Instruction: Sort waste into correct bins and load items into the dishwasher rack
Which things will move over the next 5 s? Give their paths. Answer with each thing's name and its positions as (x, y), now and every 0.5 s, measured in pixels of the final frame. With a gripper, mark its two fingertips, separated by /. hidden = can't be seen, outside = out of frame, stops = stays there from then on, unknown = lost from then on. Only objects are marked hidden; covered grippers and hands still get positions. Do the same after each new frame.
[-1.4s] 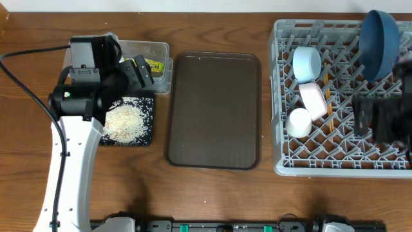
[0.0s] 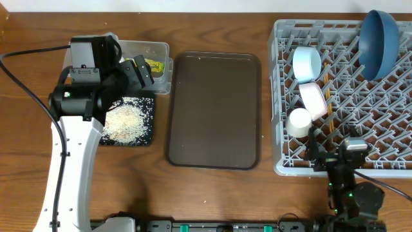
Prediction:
left gripper: (122, 63)/(143, 63) (122, 63)/(143, 63) (122, 63)/(143, 63) (122, 63)/(143, 63) (113, 69)/(144, 70) (101, 103)/(147, 104) (109, 128)/(147, 129) stops
right gripper: (312, 129)/(352, 127) (306, 132)/(346, 128) stops

